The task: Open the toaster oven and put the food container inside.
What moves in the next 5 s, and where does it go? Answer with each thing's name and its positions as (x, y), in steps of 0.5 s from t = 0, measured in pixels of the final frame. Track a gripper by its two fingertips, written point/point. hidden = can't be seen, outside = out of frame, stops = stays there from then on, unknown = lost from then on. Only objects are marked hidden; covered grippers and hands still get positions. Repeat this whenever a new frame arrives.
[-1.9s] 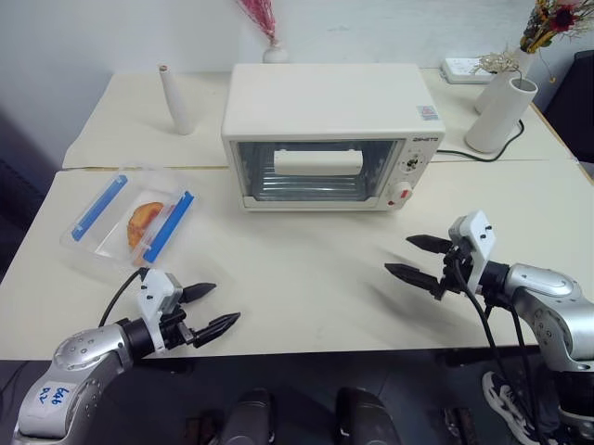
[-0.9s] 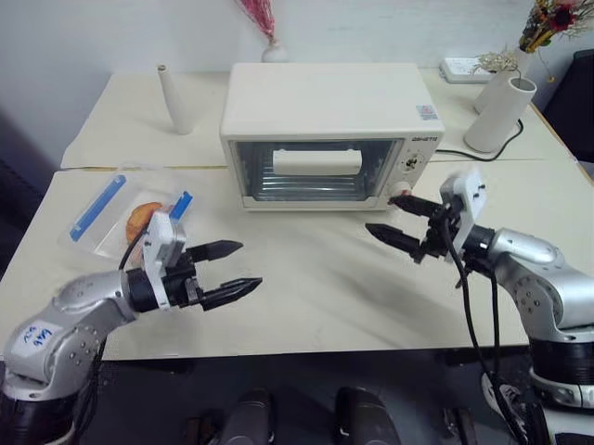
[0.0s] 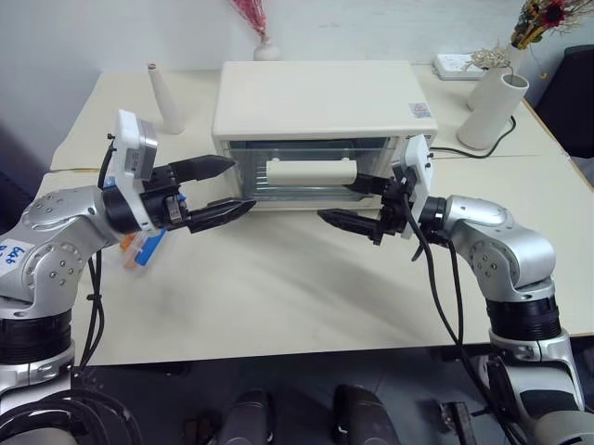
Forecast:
glass toaster oven door with white handle: (308, 177) (306, 172) (306, 172) (306, 172) (305, 192) (306, 177) (306, 172) (305, 178) (304, 190) (305, 195) (307, 204)
left gripper: (236, 162)/(256, 201) (242, 123)/(251, 140) (233, 129)/(245, 153) (225, 134)/(239, 167) (218, 108)/(233, 135) (242, 146)/(246, 155) (234, 128)/(241, 145) (228, 114)/(239, 142) (238, 127)/(251, 152) (252, 160)/(258, 172) (250, 177)/(257, 185)
right gripper: (339, 182)/(316, 212) (336, 201)/(317, 234) (337, 183)/(317, 214) (338, 165)/(316, 195) (331, 204)/(306, 234) (326, 215)/(307, 247) (333, 184)/(312, 212) (335, 180)/(311, 209) (332, 200)/(308, 229) (332, 210)/(306, 239) (343, 211)/(318, 241)

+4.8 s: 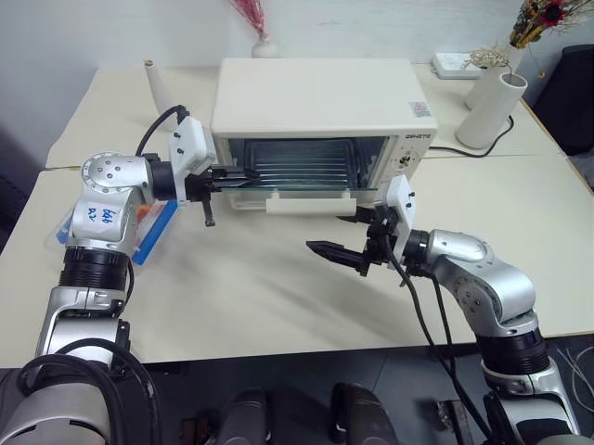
glass toaster oven door with white handle: (305, 197) (309, 215) (312, 232) (314, 243) stops
clear food container with blue clips: (114, 224) (120, 222) (125, 219) (131, 216) (129, 215) (128, 213) (125, 215) (153, 221) (233, 224) (294, 229) (317, 226)
left gripper: (259, 174)/(262, 181) (236, 180)/(249, 191) (213, 186)/(236, 201) (160, 187)/(200, 196) (120, 211)/(146, 219) (103, 230)/(117, 235) (95, 237)/(102, 238) (100, 228)/(103, 233) (180, 214)/(178, 219) (239, 213)/(238, 218) (260, 206)/(262, 211)
right gripper: (332, 214)/(305, 243) (359, 206)/(336, 239) (385, 198)/(367, 236) (393, 188)/(378, 228) (381, 182)/(364, 221) (374, 178)/(356, 216) (378, 180)/(361, 218) (386, 187)/(372, 227) (391, 191)/(378, 232) (402, 193)/(385, 232) (408, 194)/(388, 231)

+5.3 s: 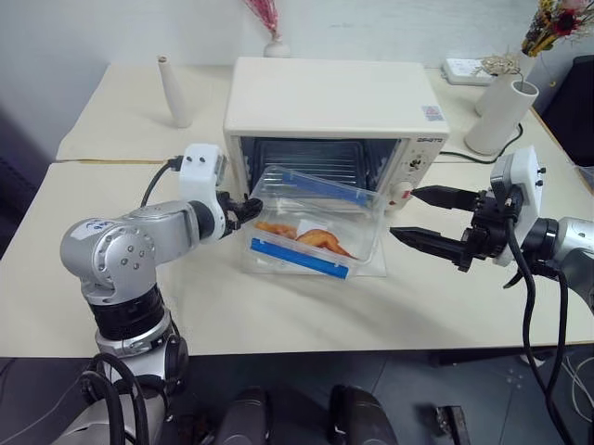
glass toaster oven door with white handle: (312, 243) (312, 243) (312, 243) (312, 243) (312, 243) (312, 243) (312, 243) (309, 243) (308, 243) (309, 171) (303, 170)
clear food container with blue clips: (315, 222) (313, 221) (311, 219) (312, 203) (314, 176) (313, 167) (315, 168) (311, 168) (307, 167) (308, 166) (302, 165)
left gripper: (256, 199)/(263, 204) (256, 215)/(261, 219) (257, 242)/(258, 245) (271, 234)/(271, 238) (273, 195)/(273, 199) (256, 171)/(260, 180) (225, 164)/(235, 184) (209, 193)/(198, 242) (211, 197)/(197, 253) (208, 184)/(201, 237) (168, 178)/(175, 223)
right gripper: (410, 192)/(389, 229) (390, 216)/(376, 241) (363, 246)/(359, 255) (354, 225)/(354, 229) (345, 197)/(345, 200) (361, 200)/(361, 204) (402, 230)/(402, 234) (378, 276)/(378, 278) (364, 270)/(363, 273) (381, 196)/(380, 199) (483, 197)/(471, 232)

